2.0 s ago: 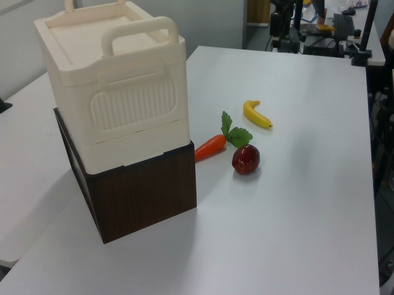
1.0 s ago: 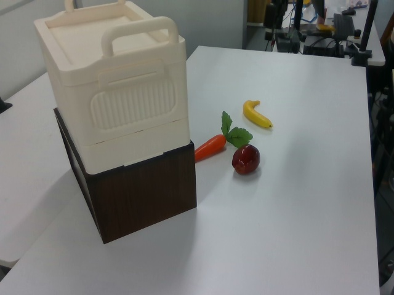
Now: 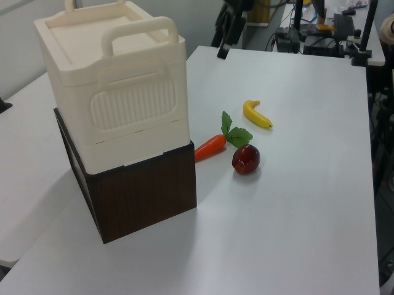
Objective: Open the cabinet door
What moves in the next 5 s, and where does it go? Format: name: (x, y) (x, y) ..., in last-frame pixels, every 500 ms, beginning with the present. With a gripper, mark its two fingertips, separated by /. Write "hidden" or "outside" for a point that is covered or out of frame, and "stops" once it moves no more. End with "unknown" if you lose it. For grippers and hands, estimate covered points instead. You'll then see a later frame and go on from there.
gripper: (215, 48)/(220, 59) (201, 57)/(213, 69) (187, 71)/(199, 84) (183, 75)/(192, 87) (184, 82)/(188, 87) (185, 83)/(187, 86) (185, 84)/(187, 86) (198, 85)/(200, 87) (208, 86)/(212, 90) (209, 55)/(219, 68) (202, 34)/(211, 46)

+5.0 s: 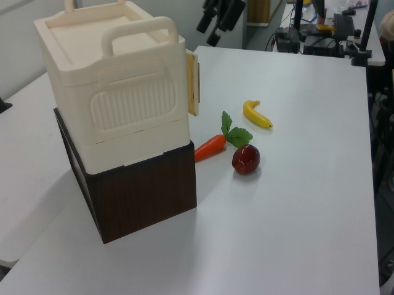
cream cabinet door: (169, 69) (170, 68) (172, 67) (176, 65) (178, 64) (179, 64) (183, 61) (185, 59) (186, 49) (171, 40) (177, 42)
gripper: (200, 33)/(209, 45) (190, 39)/(201, 52) (190, 50)/(201, 63) (196, 49)/(206, 61) (204, 39)/(214, 50) (206, 53)/(213, 62) (206, 72)/(211, 81) (206, 72)/(209, 81) (212, 59)/(208, 67) (235, 69)/(231, 80) (254, 65)/(248, 79)

